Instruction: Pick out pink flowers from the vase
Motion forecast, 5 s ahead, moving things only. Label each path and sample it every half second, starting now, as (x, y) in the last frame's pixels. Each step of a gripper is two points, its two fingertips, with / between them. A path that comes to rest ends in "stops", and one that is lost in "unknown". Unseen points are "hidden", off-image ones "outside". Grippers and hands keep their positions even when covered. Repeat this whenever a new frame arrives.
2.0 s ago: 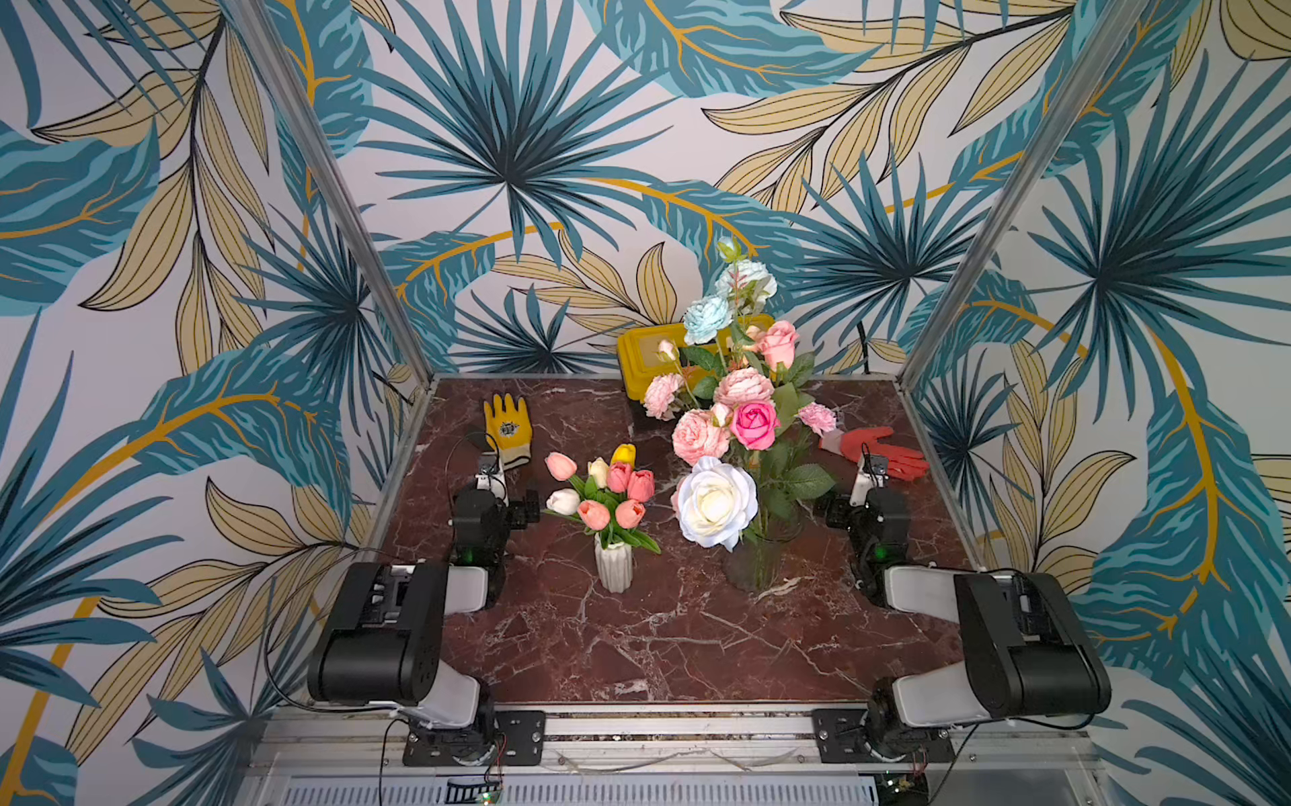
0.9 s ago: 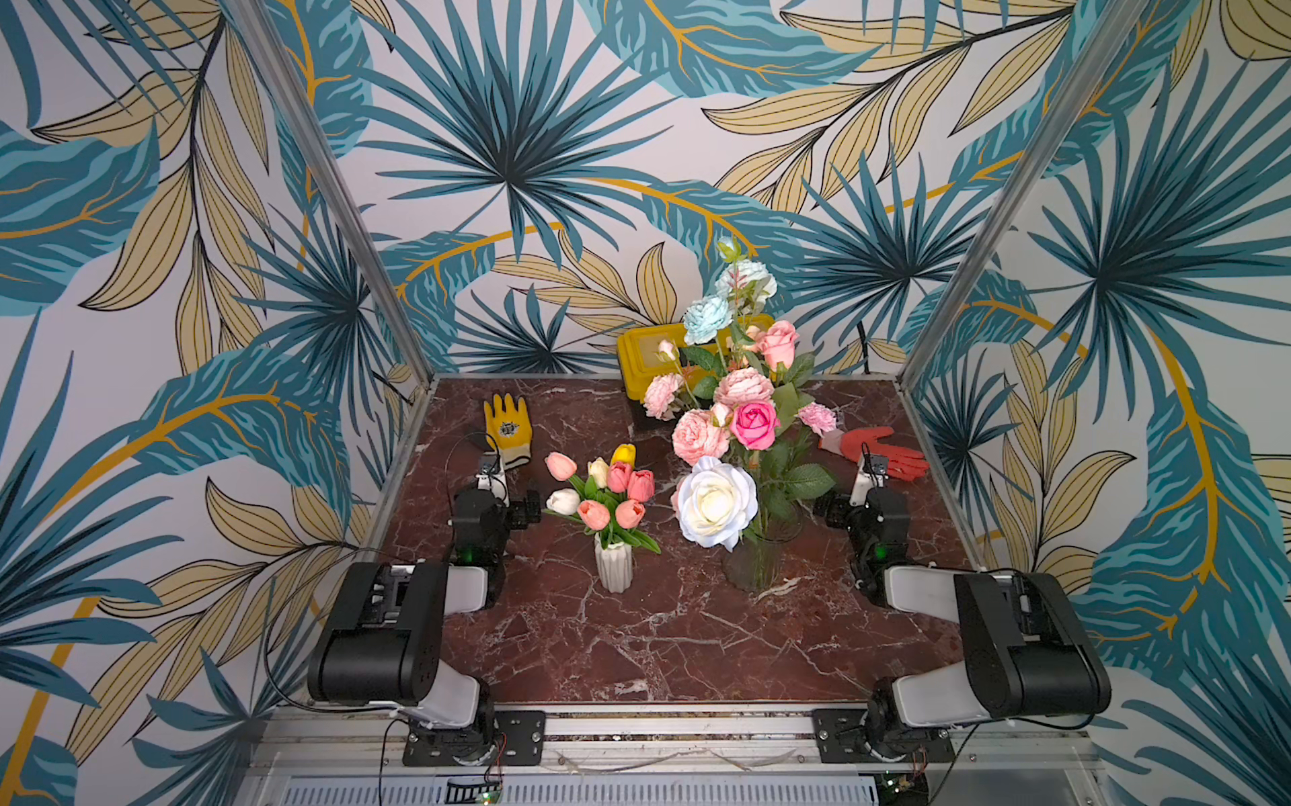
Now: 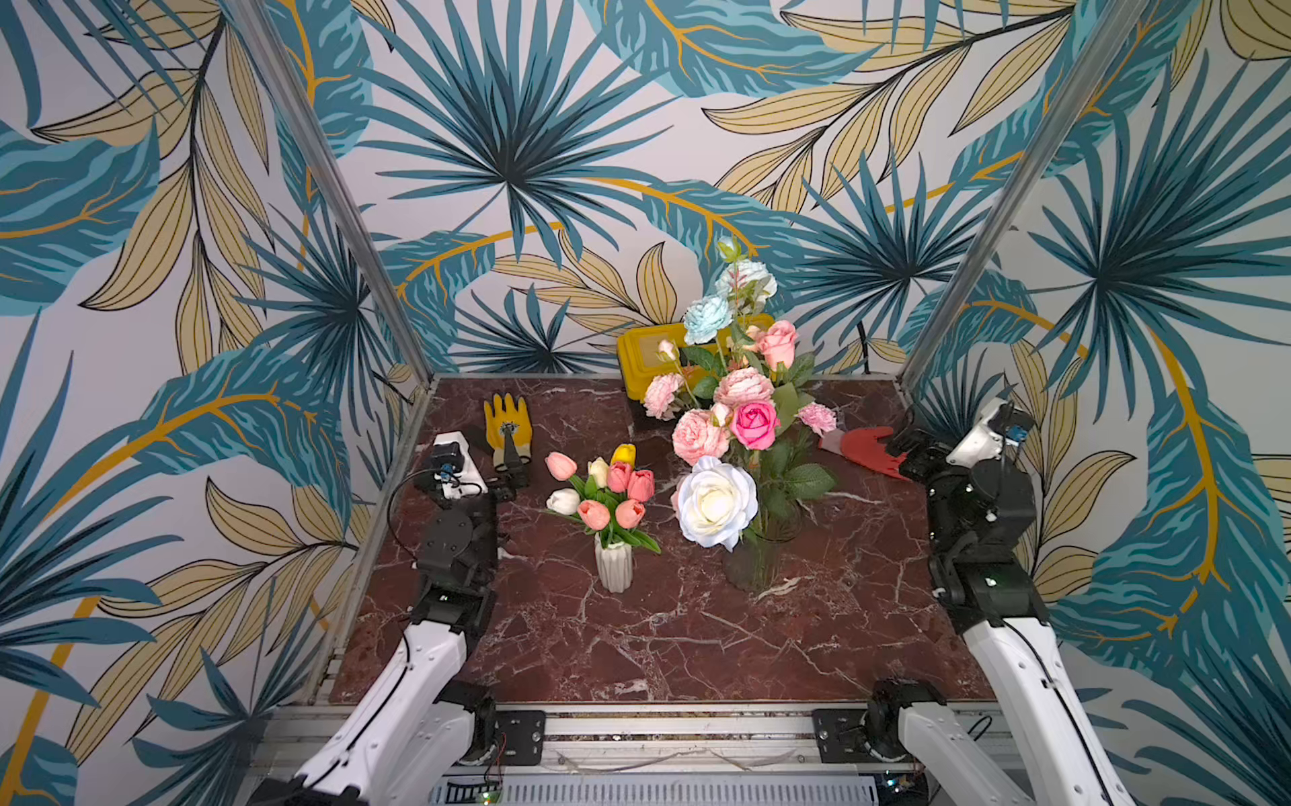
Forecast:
bright pink rose: (762, 467) (762, 467) (762, 467) (762, 467) (762, 467) (762, 467) (762, 467) (762, 467) (762, 467) (767, 465) (818, 450)
left gripper: (502, 427)/(512, 429) (490, 445)/(500, 451) (533, 524)/(547, 518) (539, 565)/(549, 559) (553, 567)/(561, 556) (562, 552)/(572, 539) stops
right gripper: (894, 423)/(910, 413) (918, 463)/(924, 449) (861, 508)/(865, 495) (820, 548)/(832, 540) (790, 577)/(798, 567) (758, 593)/(772, 581) (767, 564)/(777, 552) (754, 531)/(769, 519) (751, 514)/(762, 505) (761, 504)/(765, 500) (793, 486)/(797, 481)

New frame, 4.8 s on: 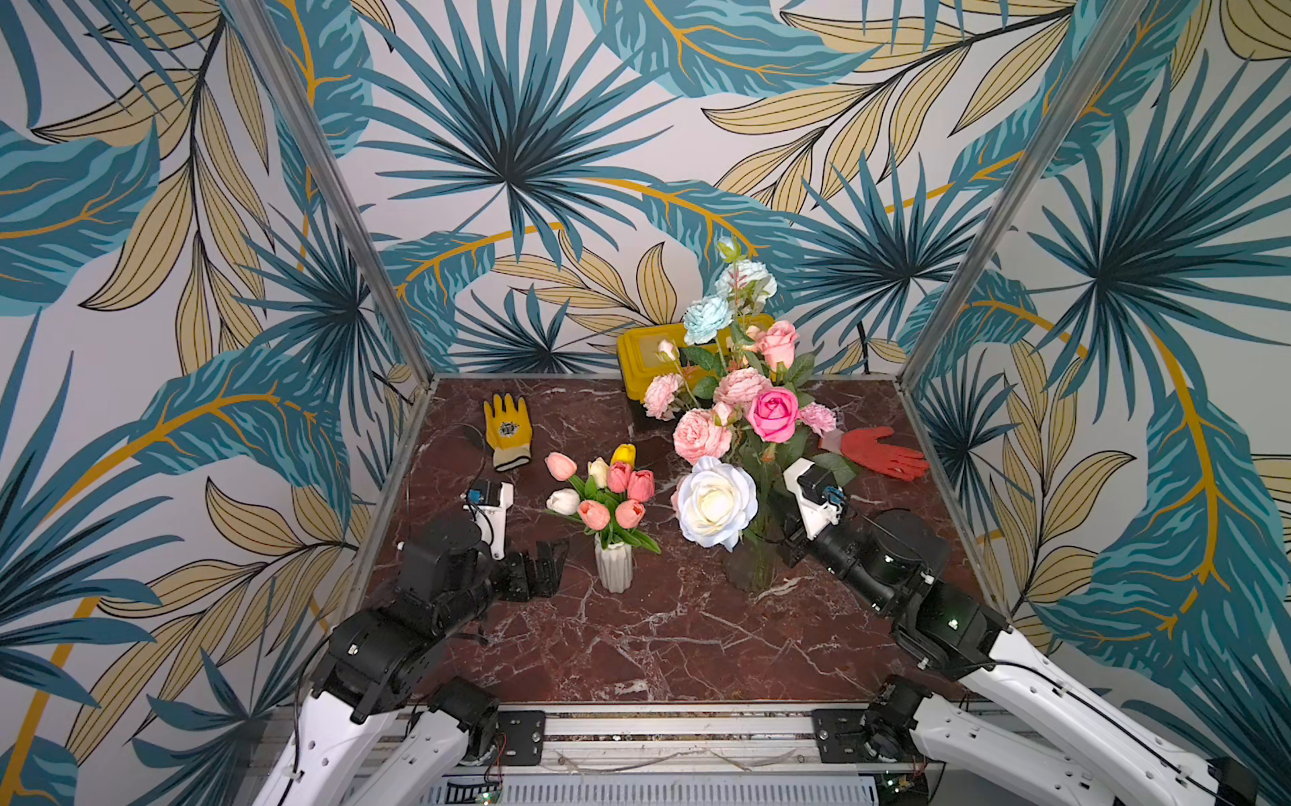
bright pink rose: (777, 461) (881, 432) (946, 409) (871, 410) (798, 408) (704, 385) (660, 338) (619, 273) (498, 174) (539, 267) (554, 385)
left gripper: (561, 554)/(571, 540) (566, 552)/(572, 533) (576, 549)/(575, 525) (596, 545)/(585, 512) (619, 540)/(602, 498) (645, 533)/(628, 488) (643, 506)/(633, 479) (615, 458)/(613, 452) (533, 368)/(531, 363) (538, 384)/(534, 380) (552, 450)/(548, 446)
right gripper: (771, 498)/(775, 494) (827, 467)/(831, 462) (858, 448)/(862, 442) (798, 471)/(802, 465) (728, 479)/(731, 473) (656, 461)/(657, 455) (630, 452)/(635, 425) (632, 458)/(645, 400) (678, 473)/(696, 409) (695, 473)/(720, 417) (714, 459)/(745, 413)

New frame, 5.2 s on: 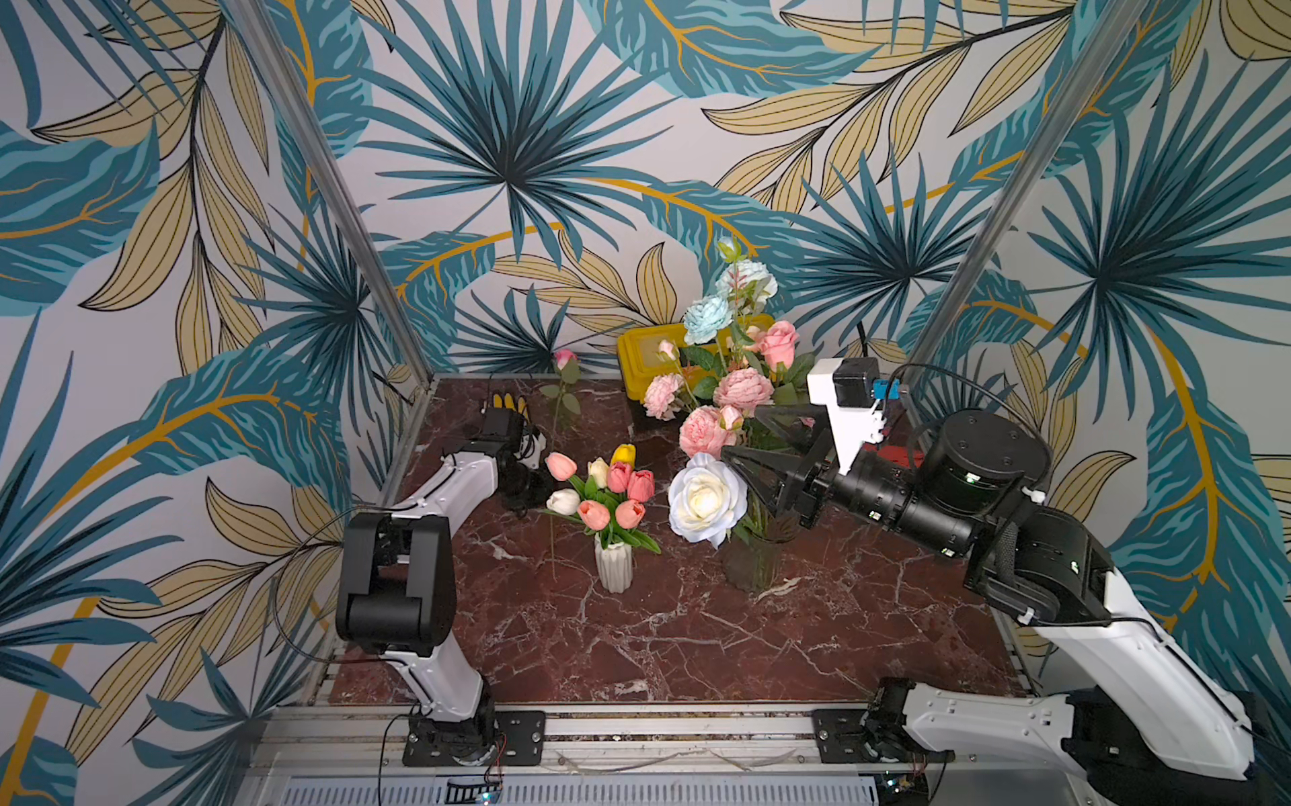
bright pink rose: (559, 427) (559, 451) stops
pink carnation: hidden (797, 453) (797, 453) (797, 453) (797, 453) (797, 453) (797, 453) (796, 453) (795, 453) (810, 451) (851, 445)
left gripper: (557, 482)/(553, 478) (555, 505)/(551, 501) (556, 518)/(543, 509) (545, 498)/(523, 490) (545, 472)/(525, 457) (558, 487)/(550, 461) (551, 506)/(546, 487) (550, 516)/(547, 499) (559, 510)/(553, 494) (596, 503)/(568, 472) (601, 509)/(574, 476)
right gripper: (722, 451)/(754, 409) (722, 462)/(753, 420) (734, 471)/(764, 429) (778, 464)/(807, 428) (821, 458)/(844, 435) (820, 476)/(838, 460) (802, 467)/(820, 456) (788, 461)/(804, 454) (783, 459)/(791, 455) (804, 445)/(808, 441) (842, 429)/(846, 424)

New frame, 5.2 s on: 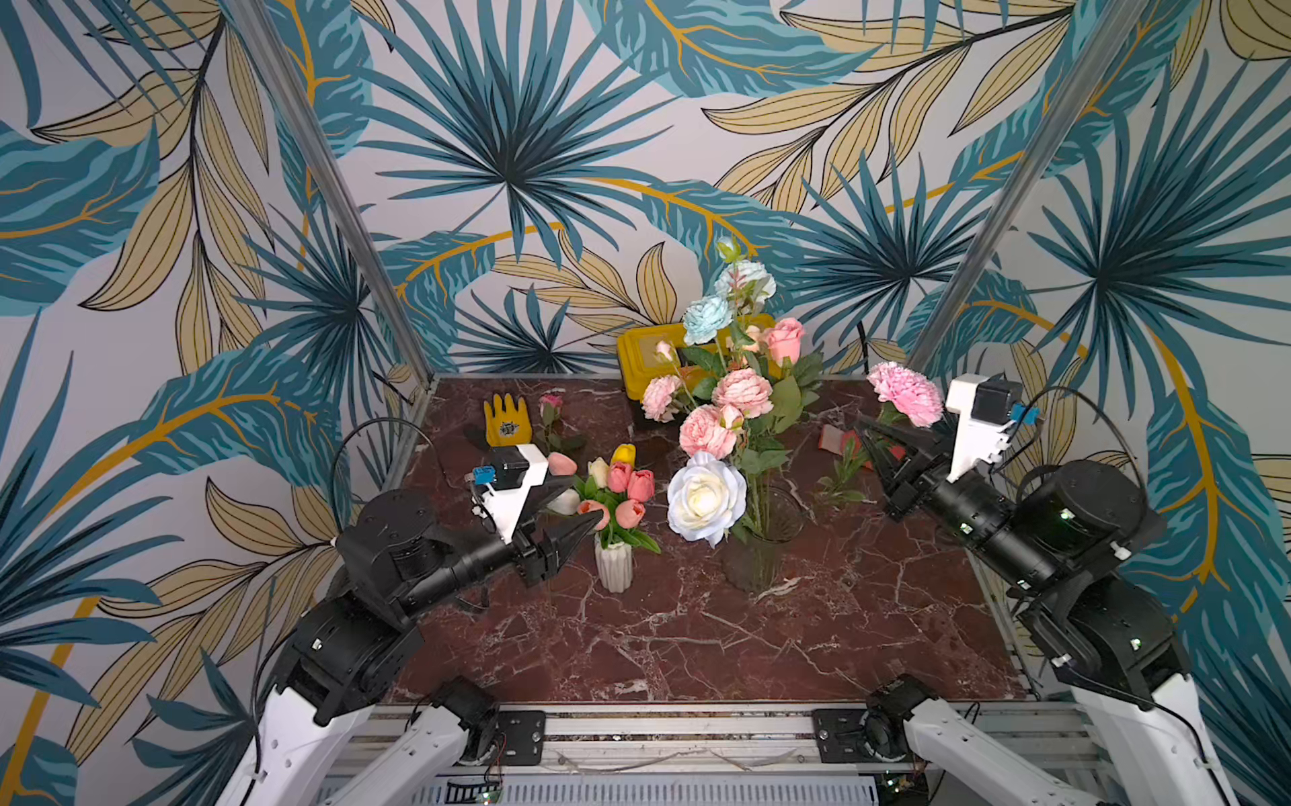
pink carnation: (867, 443) (869, 412) (827, 362) (734, 325) (682, 334) (678, 325) (648, 287) (558, 237) (493, 223) (530, 321) (535, 416)
white rose: (708, 504) (708, 504) (703, 502) (685, 491) (666, 474) (664, 474) (674, 476) (687, 488) (698, 497) stops
left gripper: (603, 512)/(577, 478) (606, 506)/(581, 471) (615, 484)/(590, 449) (641, 434)/(616, 401) (684, 409)/(664, 373) (696, 400)/(683, 384) (689, 375)/(685, 369) (633, 314)/(628, 308) (563, 293)/(557, 287) (548, 355)/(542, 351) (541, 438)/(535, 434)
right gripper: (857, 423)/(861, 417) (852, 393)/(856, 387) (806, 346)/(810, 340) (708, 304)/(712, 298) (656, 304)/(658, 298) (659, 305)/(666, 293) (677, 324)/(699, 285) (705, 363)/(739, 325) (732, 404)/(756, 370) (744, 424)/(766, 395) (746, 434)/(769, 406)

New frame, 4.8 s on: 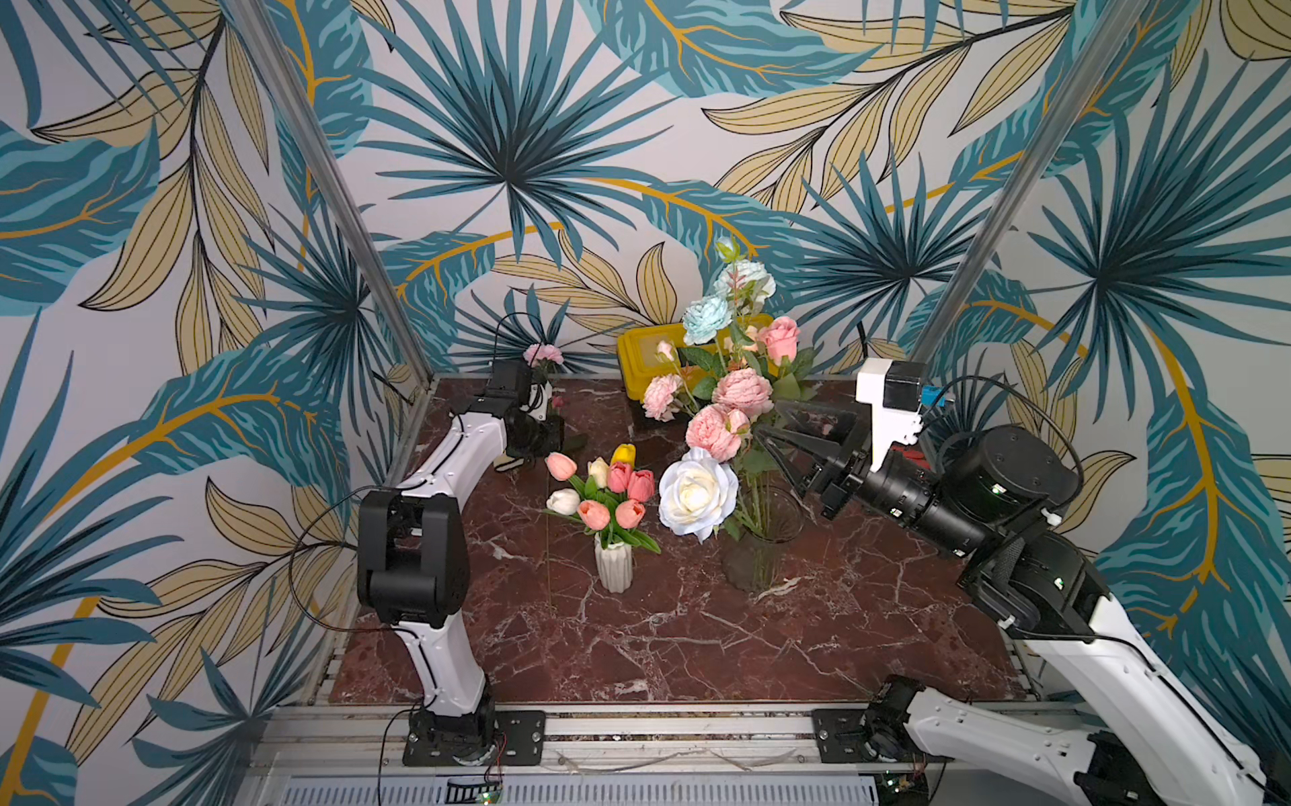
pink carnation: (539, 401) (530, 438) (530, 450) stops
white rose: (700, 500) (700, 500) (700, 500) (700, 500) (700, 500) (700, 500) (701, 499) (708, 492) (724, 481) (721, 480) (736, 482)
left gripper: (545, 415)/(539, 411) (536, 472)/(530, 468) (539, 488)/(520, 486) (539, 464)/(514, 460) (570, 469)/(558, 453) (549, 502)/(539, 490) (551, 521)/(543, 509) stops
right gripper: (750, 429)/(773, 401) (740, 441)/(763, 413) (745, 445)/(767, 417) (772, 447)/(796, 419) (785, 466)/(805, 442) (753, 526)/(766, 512) (724, 555)/(739, 540) (721, 541)/(741, 521) (714, 528)/(736, 510) (715, 523)/(731, 509) (730, 520)/(736, 514)

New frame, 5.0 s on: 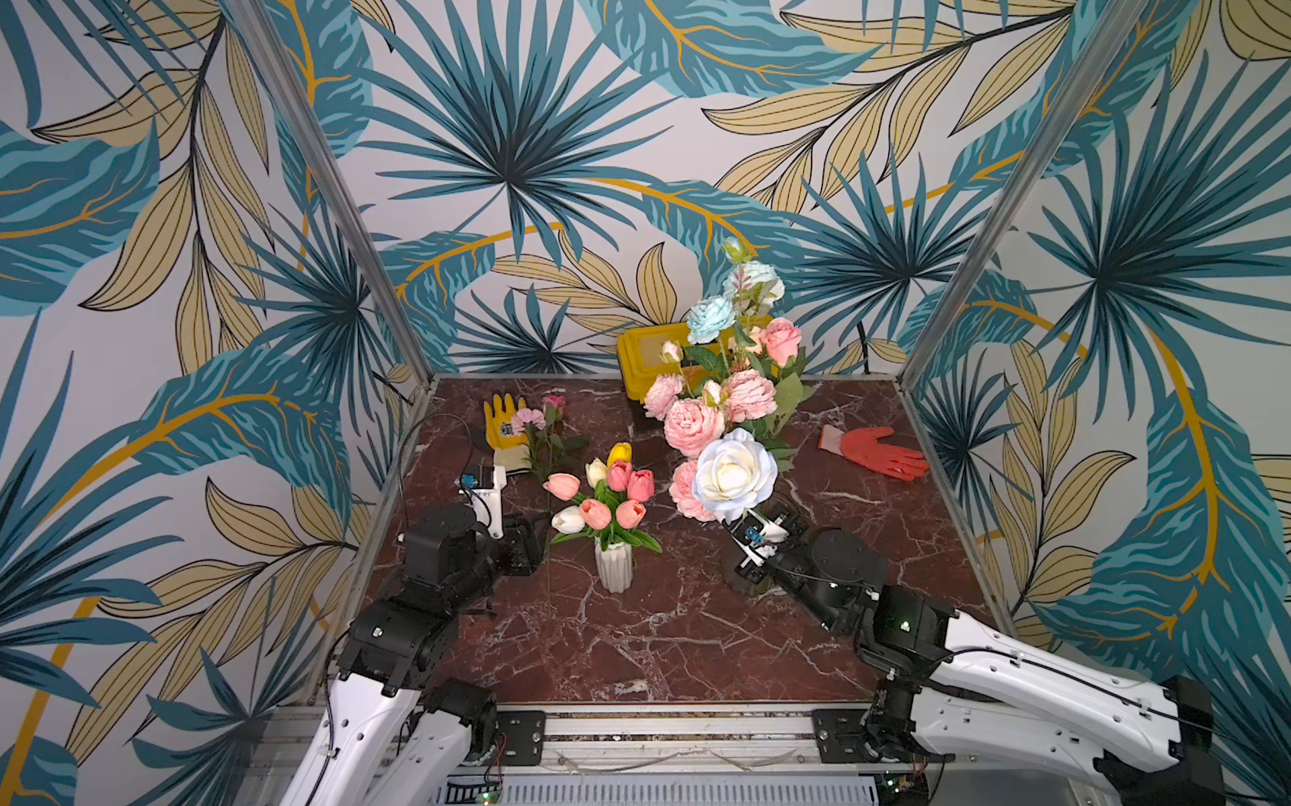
pale pink peony stem: (704, 463) (712, 445) (718, 433) (719, 427) (720, 421) (703, 410) (676, 395) (661, 383) (693, 383) (705, 384) (708, 383)
white rose: (736, 482) (756, 459) (777, 447) (777, 439) (778, 431) (762, 422) (736, 412) (720, 407) (748, 418) (762, 430) (767, 427)
left gripper: (551, 526)/(545, 514) (551, 526)/(545, 514) (549, 520)/(543, 504) (630, 513)/(622, 497) (712, 506)/(702, 490) (734, 491)/(726, 478) (717, 470)/(711, 461) (709, 456)/(705, 450) (733, 467)/(729, 463) (743, 473)/(741, 467) (746, 469)/(744, 463)
right gripper: (730, 520)/(736, 514) (734, 500)/(740, 494) (744, 490)/(750, 484) (745, 485)/(751, 479) (746, 480)/(752, 474) (749, 485)/(758, 472) (753, 498)/(769, 473) (755, 507)/(776, 473) (748, 501)/(771, 470) (741, 503)/(766, 476) (758, 522)/(783, 494)

